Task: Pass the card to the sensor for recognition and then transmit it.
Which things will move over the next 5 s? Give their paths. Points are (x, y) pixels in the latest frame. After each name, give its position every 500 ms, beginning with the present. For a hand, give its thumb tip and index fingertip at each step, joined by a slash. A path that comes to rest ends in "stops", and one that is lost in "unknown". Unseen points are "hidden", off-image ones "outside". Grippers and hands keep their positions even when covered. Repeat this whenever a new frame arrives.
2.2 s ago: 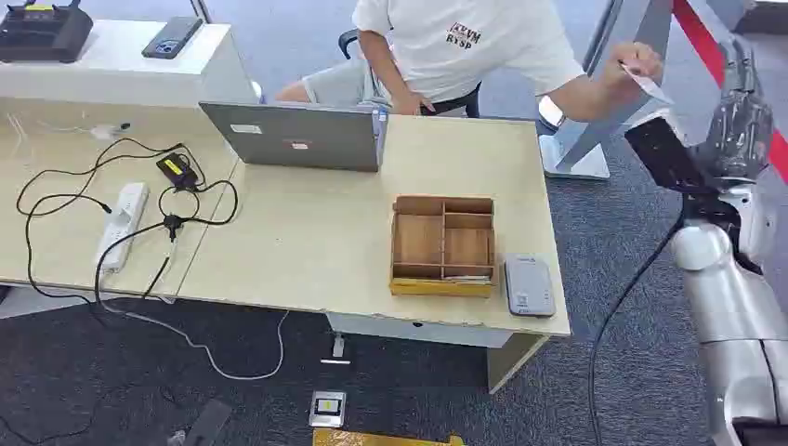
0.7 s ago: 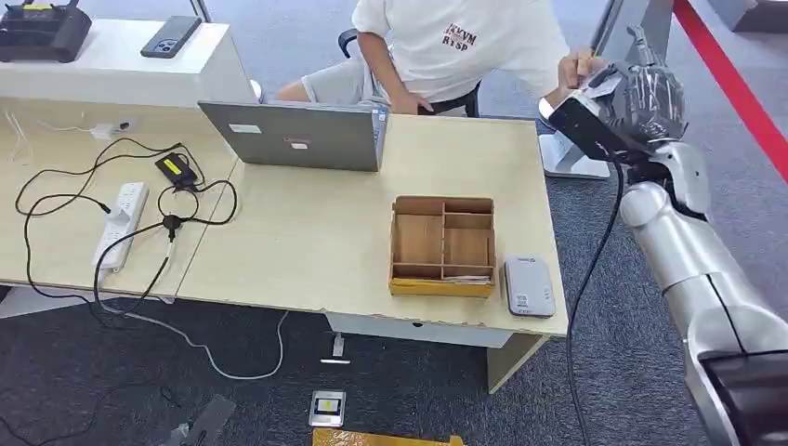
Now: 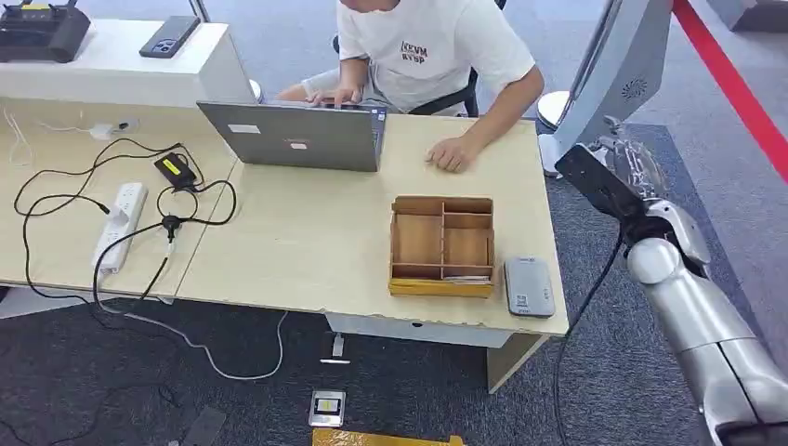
white ID card: (595, 156) (579, 193) (570, 217) (582, 235) (591, 259) (577, 275) (563, 282) (552, 288) (552, 280) (583, 188) (557, 108)
robot hand: (591, 158)/(600, 143) (576, 197)/(584, 180) (566, 218)/(574, 201) (579, 237)/(586, 221) (587, 261)/(597, 245) (575, 276)/(582, 262) (559, 283)/(563, 271) (548, 291)/(550, 278) (547, 282)/(549, 269) (573, 191)/(577, 177) (544, 114)/(545, 100)
human hand on the left: (356, 100)/(337, 106) (357, 100)/(343, 107) (356, 100)/(335, 106) (352, 100)/(313, 96) (353, 100)/(335, 105) (353, 100)/(335, 106) (353, 100)/(334, 106) (352, 99)/(335, 105) (353, 100)/(336, 106) (349, 100)/(330, 104) (347, 102)/(327, 106)
human hand on the right: (433, 155)/(427, 160) (435, 158)/(430, 164) (435, 158)/(430, 165) (435, 158)/(430, 165) (435, 158)/(430, 165) (435, 158)/(430, 165) (435, 158)/(430, 165) (435, 158)/(430, 165) (435, 158)/(430, 165) (435, 158)/(430, 165) (445, 121)/(442, 140)

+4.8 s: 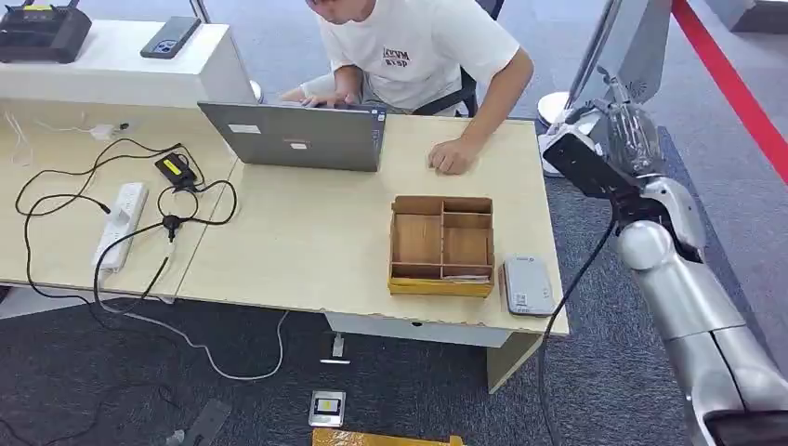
white ID card: (584, 126) (517, 83) (489, 119) (480, 141) (489, 168) stops
robot hand: (568, 129)/(570, 116) (508, 90)/(508, 75) (486, 124)/(485, 108) (470, 144)/(477, 99) (470, 143)/(489, 75) (474, 196)/(496, 124) (479, 246)/(499, 170) (473, 270)/(489, 192) (468, 280)/(487, 201) (463, 288)/(478, 212) (458, 297)/(470, 222)
human hand on the left: (348, 101)/(329, 106) (346, 102)/(325, 106) (345, 102)/(314, 106) (346, 102)/(319, 106) (346, 102)/(327, 106) (339, 99)/(308, 92) (353, 101)/(335, 106) (356, 101)/(339, 106) (356, 101)/(338, 106) (353, 100)/(331, 105) (351, 99)/(323, 103)
human hand on the right: (435, 158)/(430, 165) (461, 67)/(459, 102) (468, 96)/(465, 115) (477, 122)/(477, 135) (489, 143)/(491, 156) (488, 147)/(492, 158) stops

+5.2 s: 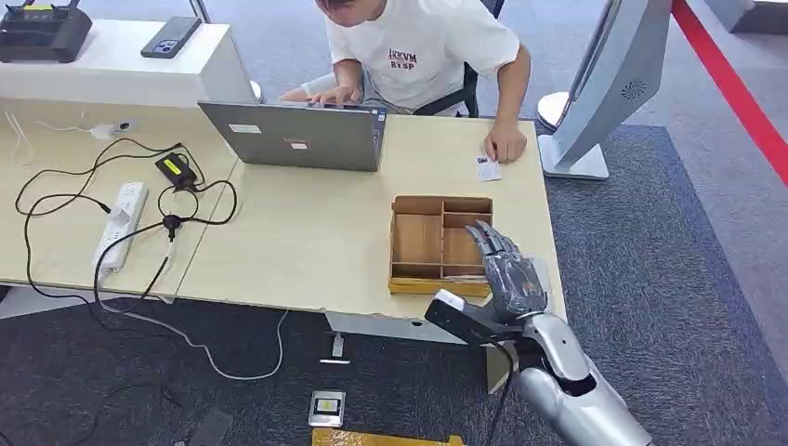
white ID card: (489, 168) (489, 168) (489, 168) (501, 166) (513, 164) (516, 164) (516, 164) (516, 164) hidden (516, 164) (516, 164)
yellow patterned card: (467, 280) (467, 280) (467, 280) (467, 280) (467, 280) (465, 282) (475, 254) (502, 181) (512, 116) (496, 103) (460, 85)
robot hand: (456, 301)/(467, 227) (454, 300)/(468, 233) (453, 299)/(470, 240) (454, 295)/(474, 239) (455, 292)/(477, 238) (456, 291)/(466, 262) (469, 261)/(468, 248) (502, 185)/(496, 169) (517, 122)/(510, 108) (496, 111)/(491, 96) (484, 105)/(496, 55)
human hand on the left: (350, 99)/(320, 102) (353, 85)/(332, 86) (355, 68)/(327, 62) (360, 82)/(338, 81) (366, 97)/(349, 100) (376, 103)/(361, 108) (383, 105)/(369, 112) (384, 105)/(369, 112) (384, 105)/(369, 112) (384, 105)/(369, 112) (389, 81)/(378, 89)
human hand on the right: (488, 149)/(494, 159) (488, 149)/(494, 159) (488, 149)/(494, 159) (497, 143)/(506, 154) (506, 137)/(518, 150) (507, 136)/(520, 149) (495, 127)/(504, 140) (469, 102)/(465, 118) (478, 113)/(488, 123) (488, 98)/(489, 110) (462, 87)/(465, 96)

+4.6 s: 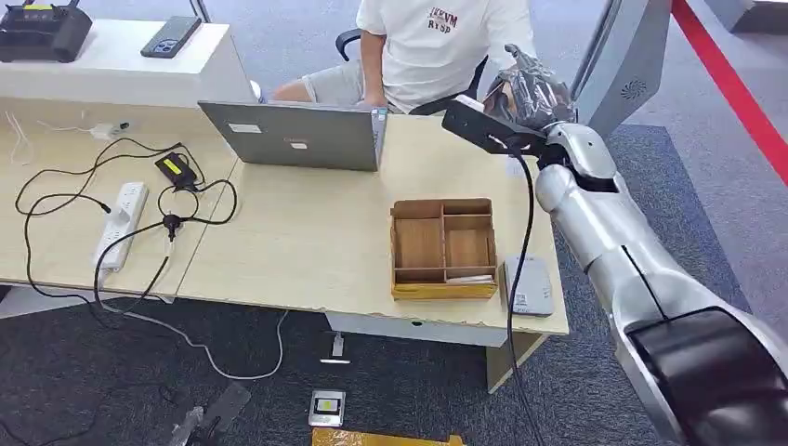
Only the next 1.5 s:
yellow patterned card: (492, 101) (452, 81) (421, 64) (425, 59)
robot hand: (491, 108)/(488, 94) (482, 104)/(498, 45) (474, 101)/(506, 6) outside
human hand on the left: (384, 105)/(369, 112) (390, 75)/(380, 83) (400, 51)/(393, 60) (417, 51)/(411, 60)
human hand on the right: (490, 95)/(489, 107) (454, 85)/(459, 93) (431, 78)/(437, 87) (452, 83)/(445, 105)

